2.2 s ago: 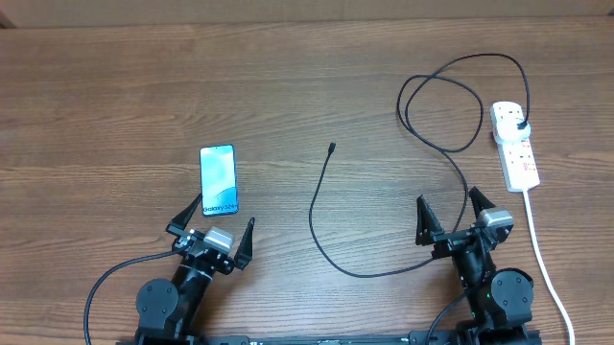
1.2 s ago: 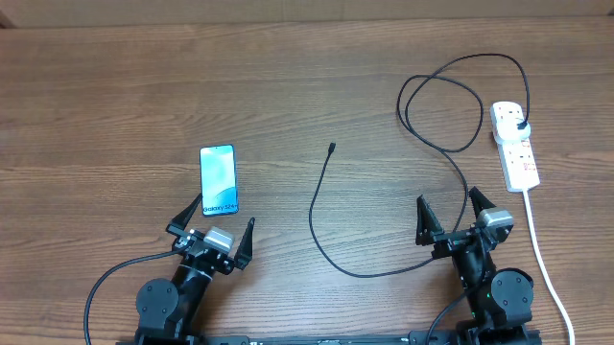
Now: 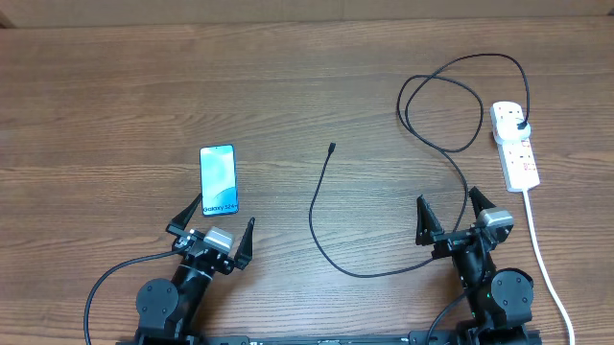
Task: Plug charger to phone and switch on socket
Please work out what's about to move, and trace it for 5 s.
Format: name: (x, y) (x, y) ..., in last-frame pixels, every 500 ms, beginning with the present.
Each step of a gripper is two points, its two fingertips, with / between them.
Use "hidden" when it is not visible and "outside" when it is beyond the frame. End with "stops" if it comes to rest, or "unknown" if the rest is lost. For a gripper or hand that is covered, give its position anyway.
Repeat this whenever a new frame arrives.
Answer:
robot's left gripper: (202, 196)/(251, 218) (202, 196)/(251, 218) (202, 196)/(251, 218) (202, 196)/(251, 217) (195, 191)/(247, 212) (193, 169)/(246, 192) (199, 149)/(250, 173) (212, 148)/(259, 169) (220, 152)/(265, 173) (193, 158)/(243, 161) (184, 152)/(236, 150)

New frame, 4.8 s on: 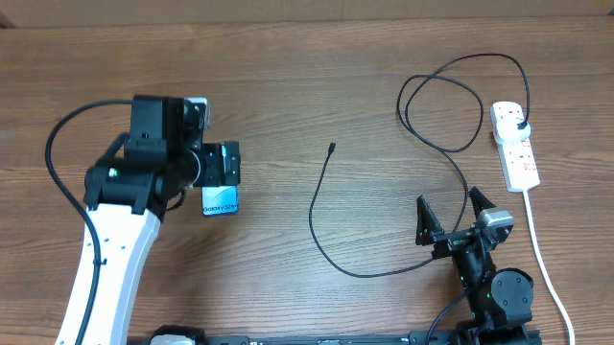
robot's left gripper: (186, 159)/(237, 158) (183, 152)/(235, 149) (180, 149)/(233, 143) (176, 149)/(227, 142) (172, 155)/(220, 145) (176, 159)/(223, 148) (179, 151)/(225, 145) (187, 155)/(231, 150) (198, 169)/(240, 166) stops

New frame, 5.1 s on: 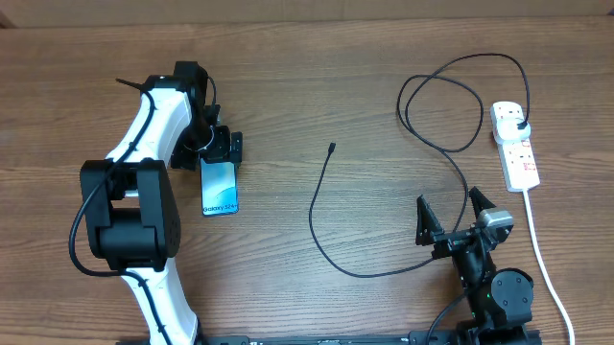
robot's left gripper: (197, 168)/(239, 163) (199, 170)/(241, 165) (199, 175)/(241, 171) (199, 177)/(238, 172) (199, 180)/(236, 175) (198, 182)/(235, 178) (203, 184)/(240, 181) (204, 184)/(242, 182) (204, 190)/(242, 188) (206, 192)/(242, 190) (205, 181)/(245, 179)

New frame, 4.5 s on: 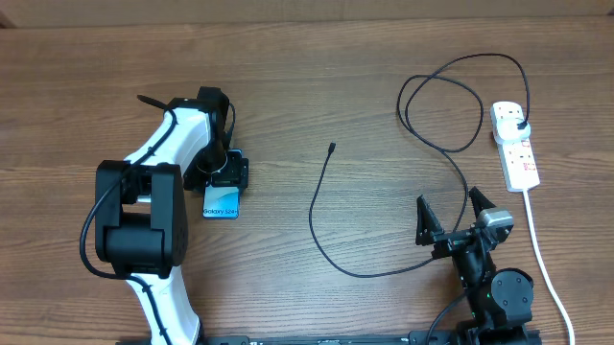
smartphone with blue screen: (224, 183) (224, 180) (223, 177) (223, 175) (234, 161) (254, 156) (266, 157) (270, 158) (280, 153) (291, 144) (301, 134)
robot's left gripper: (206, 192)/(242, 190) (205, 181)/(245, 179) (208, 177)/(242, 175) (209, 183)/(241, 181) (213, 150)/(245, 147) (245, 151)/(274, 139) (253, 153)/(281, 139) (258, 155)/(284, 136) (271, 155)/(292, 129) (287, 149)/(302, 117) (294, 145)/(305, 109)

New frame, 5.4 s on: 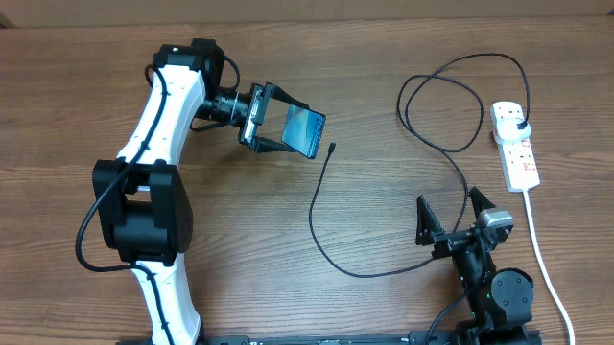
smartphone with blue screen: (303, 131) (303, 131) (303, 130) (302, 132) (292, 140) (267, 153) (256, 154) (269, 156) (276, 156) (284, 156) (291, 155)
robot's left gripper: (296, 143)/(306, 106) (297, 143)/(306, 106) (297, 143)/(306, 106) (297, 142)/(306, 105) (283, 153)/(296, 120) (251, 163)/(268, 135) (239, 163)/(257, 136) (254, 165)/(271, 138) (269, 167)/(285, 138) (278, 166)/(293, 136) (280, 165)/(295, 135)
robot's right gripper: (422, 199)/(470, 189) (422, 199)/(470, 189) (422, 199)/(470, 189) (415, 204)/(461, 193) (421, 202)/(466, 191) (386, 166)/(423, 156) (353, 142)/(374, 145) (310, 148)/(326, 159) (306, 150)/(321, 162) (291, 154)/(302, 161) (292, 155)/(297, 159)

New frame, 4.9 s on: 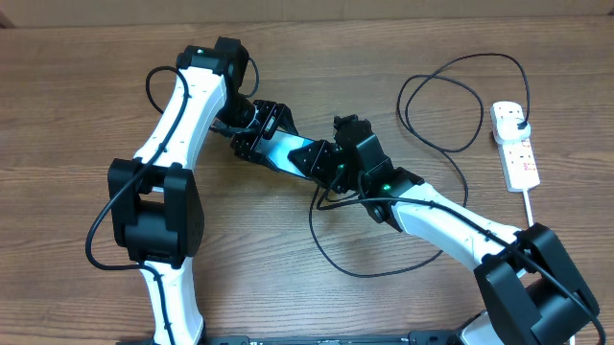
smartphone with blue screen: (291, 155) (291, 154) (291, 150) (298, 141) (316, 135) (340, 111) (349, 68) (352, 51) (350, 52) stops
robot's left gripper: (280, 165)/(295, 135) (280, 165)/(295, 135) (279, 165)/(297, 129) (281, 153)/(304, 117) (283, 116)/(301, 79) (295, 87)/(305, 55) (298, 45)/(307, 13) (327, 47)/(339, 13) (326, 35)/(334, 15) (330, 33)/(336, 19) (333, 31)/(335, 28)
robot's right gripper: (292, 156)/(298, 160) (292, 153)/(294, 154) (292, 148)/(292, 148) (303, 139)/(303, 140) (320, 136)/(320, 136) (344, 111)/(344, 111) (353, 64)/(353, 64) (355, 50)/(355, 50) (347, 53)/(347, 53) (341, 54)/(341, 54) (340, 53)/(340, 53)

